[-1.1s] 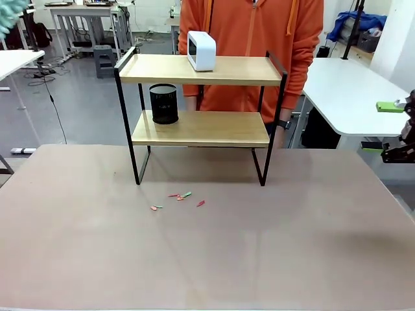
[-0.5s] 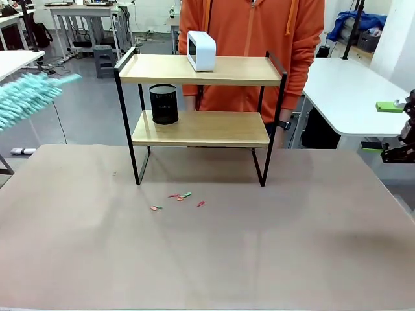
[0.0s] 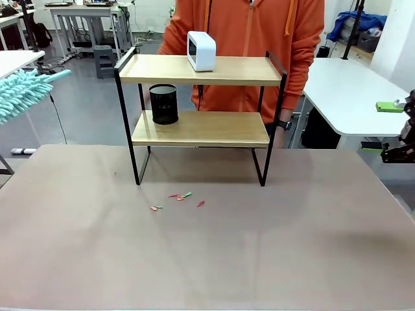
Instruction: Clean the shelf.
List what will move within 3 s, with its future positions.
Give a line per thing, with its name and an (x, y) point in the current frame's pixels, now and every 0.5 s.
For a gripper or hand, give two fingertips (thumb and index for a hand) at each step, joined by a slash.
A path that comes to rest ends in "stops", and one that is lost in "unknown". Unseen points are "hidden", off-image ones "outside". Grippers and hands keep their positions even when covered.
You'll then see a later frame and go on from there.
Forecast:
turquoise fluffy duster: (17, 97) (17, 97) (17, 97) (18, 97) (36, 101) (95, 23) (152, 36)
hand on the left: (150, 111)/(143, 119) (40, 62)/(45, 74) (45, 70)/(50, 78) (47, 70)/(51, 79) (64, 73)/(67, 80) (133, 57)/(136, 66) (170, 72)/(177, 80)
hand on the right: (272, 151)/(276, 160) (272, 150)/(276, 159) (272, 148)/(274, 157) (271, 147)/(274, 156) (271, 148)/(273, 157) (267, 148)/(269, 157) (260, 147)/(263, 156)
robot's left gripper: outside outside outside outside outside/(6, 142) (36, 154)/(46, 188) (53, 164)/(58, 196)

